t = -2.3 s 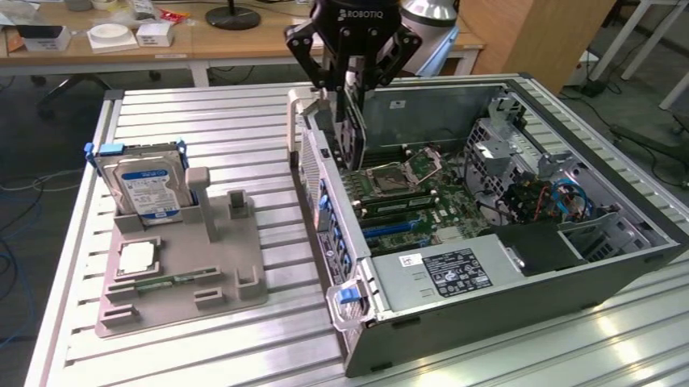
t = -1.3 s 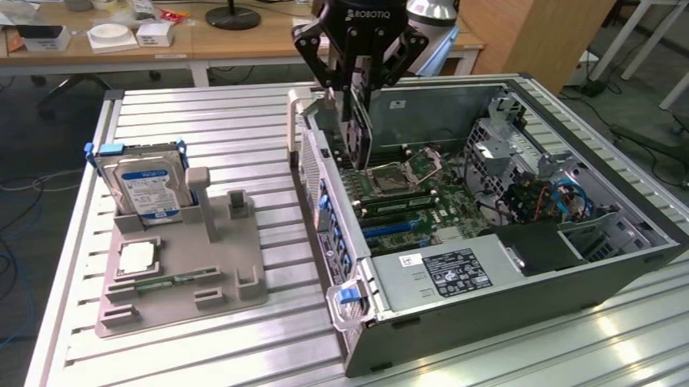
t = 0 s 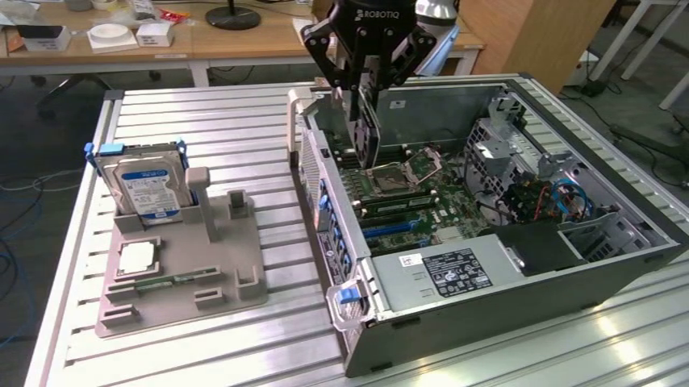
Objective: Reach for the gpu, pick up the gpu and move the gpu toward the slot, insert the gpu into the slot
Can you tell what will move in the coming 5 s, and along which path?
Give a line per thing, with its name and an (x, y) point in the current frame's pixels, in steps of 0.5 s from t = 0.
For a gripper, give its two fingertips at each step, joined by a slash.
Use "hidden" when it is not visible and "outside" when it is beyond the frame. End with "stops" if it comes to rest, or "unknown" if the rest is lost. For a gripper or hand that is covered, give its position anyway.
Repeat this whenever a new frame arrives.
graphics card: (362, 119) (365, 119) (368, 119) (370, 118) (373, 118) (375, 117) (377, 117) (380, 116) (383, 116) stops
gripper: (365, 120)/(352, 121) (368, 120)/(355, 121) (371, 120)/(358, 120) (374, 119)/(361, 120) (377, 119)/(363, 120) (379, 119)/(366, 119) (382, 119)/(369, 119) (385, 118)/(372, 119) (387, 118)/(374, 119) stops

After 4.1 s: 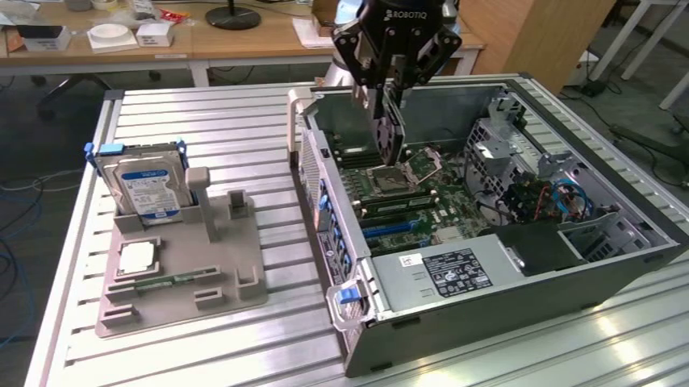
graphics card: (383, 116) (386, 116) (388, 115) (391, 114) (394, 114) (398, 114) (402, 113) (406, 112) (410, 112) (414, 111) (419, 111)
gripper: (388, 118)/(375, 119) (391, 118)/(378, 118) (393, 117)/(380, 118) (396, 117)/(383, 118) (399, 117)/(386, 118) (403, 117)/(390, 117) (407, 116)/(395, 117) (411, 116)/(399, 116) (416, 115)/(403, 116) (420, 115)/(407, 116) (423, 114)/(411, 115)

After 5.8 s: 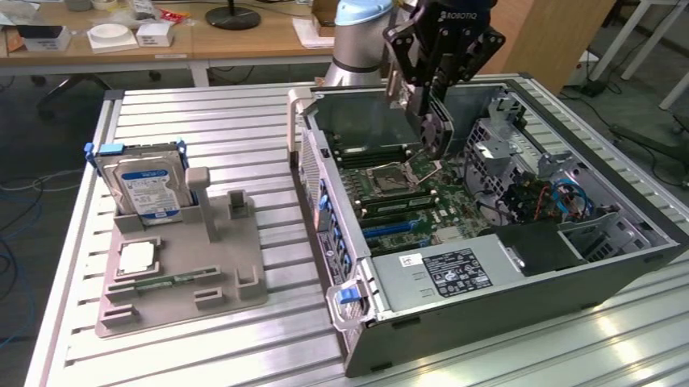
graphics card: (425, 110) (430, 110) (434, 109) (439, 108) (444, 108) (446, 107) (449, 107) stops
gripper: (430, 114)/(418, 115) (434, 113)/(422, 114) (440, 113)/(428, 114) (444, 112)/(433, 113) (449, 112)/(437, 113) (453, 111)/(441, 112) (457, 111)/(445, 112) (460, 111)/(449, 112) stops

